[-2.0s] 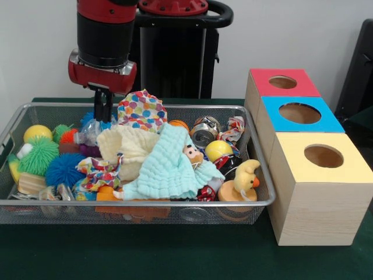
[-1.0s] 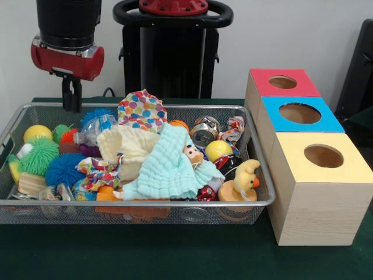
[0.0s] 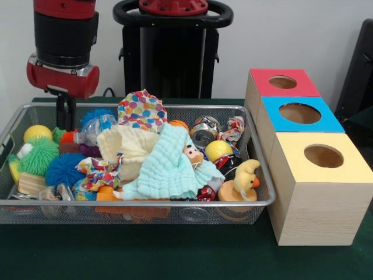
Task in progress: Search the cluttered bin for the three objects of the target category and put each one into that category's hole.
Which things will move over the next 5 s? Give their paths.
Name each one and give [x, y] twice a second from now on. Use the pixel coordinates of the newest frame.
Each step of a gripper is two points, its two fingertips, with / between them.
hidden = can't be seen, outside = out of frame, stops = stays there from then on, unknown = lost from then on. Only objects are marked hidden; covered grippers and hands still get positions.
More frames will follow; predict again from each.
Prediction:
gripper: [63, 129]/[63, 129] [64, 134]/[64, 134] [63, 131]/[63, 131] [59, 128]/[59, 128] [67, 131]/[50, 126] [57, 128]/[57, 128] [57, 122]/[57, 122] [60, 114]/[60, 114] [73, 108]/[72, 107] [83, 112]/[68, 102] [84, 111]/[70, 101]

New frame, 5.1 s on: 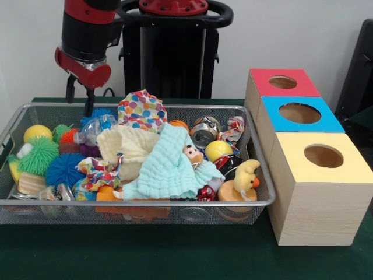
crushed clear plastic bottle: [96, 131] [96, 131] [96, 131] [96, 131] [96, 131] [96, 131] [96, 131] [97, 133] [101, 137] [107, 139] [107, 139]
gripper: [83, 111]/[68, 101] [75, 112]/[61, 102] [67, 114]/[53, 103] [70, 118]/[57, 108] [71, 123]/[58, 112] [63, 129]/[51, 118] [66, 135]/[54, 124] [68, 140]/[57, 129] [79, 143]/[67, 132] [84, 145]/[73, 133] [84, 141]/[72, 129]

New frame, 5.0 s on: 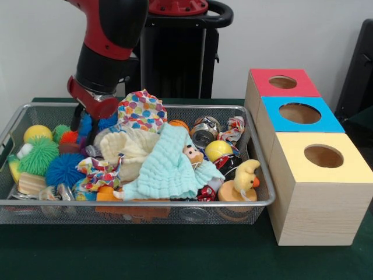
gripper: [84, 141]/[72, 129] [81, 135]/[70, 123] [85, 130]/[73, 118] [84, 131]/[72, 118] [81, 132]/[70, 119] [78, 135]/[66, 122] [76, 137]/[65, 124] [81, 140]/[69, 127] [88, 144]/[75, 131] [92, 150]/[79, 137] [93, 161]/[81, 149]

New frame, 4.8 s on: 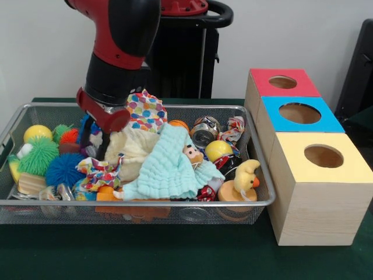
crushed clear plastic bottle: [107, 140] [107, 141] [109, 142] [115, 143] [115, 143] [118, 139] [120, 134] [115, 129] [117, 122] [119, 115] [120, 112]
gripper: [95, 155]/[82, 143] [92, 165]/[81, 153] [95, 167]/[83, 155] [100, 166]/[92, 158] [100, 166]/[91, 158] [103, 160]/[95, 152] [106, 153]/[97, 145] [100, 151]/[91, 142] [102, 142]/[93, 134] [103, 131]/[93, 122] [104, 130]/[93, 120]

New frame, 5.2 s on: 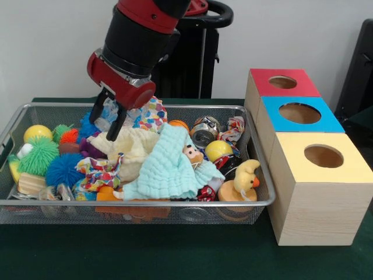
crushed clear plastic bottle: [120, 114] [139, 117] [162, 116] [172, 110] [181, 105] [200, 96] [217, 94] [219, 95] [227, 98] [243, 99] [252, 101]
gripper: [103, 132]/[92, 122] [115, 136]/[103, 125] [139, 134]/[128, 122] [151, 129]/[140, 118] [158, 123]/[146, 111] [176, 112]/[165, 100] [192, 108]/[182, 97] [195, 109]/[185, 98] [202, 113]/[193, 102] [219, 113]/[209, 101] [229, 114]/[220, 102]

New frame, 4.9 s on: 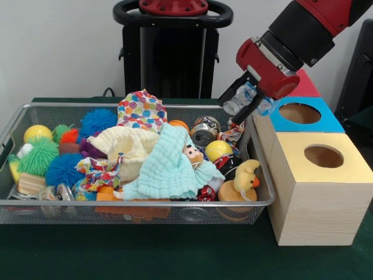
crushed clear plastic bottle: [252, 100] [249, 103] [251, 103] [266, 102] [276, 101] [284, 101] [288, 99] [285, 97] [279, 94] [274, 92] [270, 92]
gripper: [229, 113]/[220, 101] [227, 115]/[218, 104] [228, 115]/[220, 104] [242, 114]/[233, 103] [254, 113]/[245, 103] [262, 113]/[252, 102] [269, 112]/[258, 101] [263, 109]/[254, 99] [258, 105]/[248, 95] [252, 103]/[244, 92] [248, 103]/[240, 92]

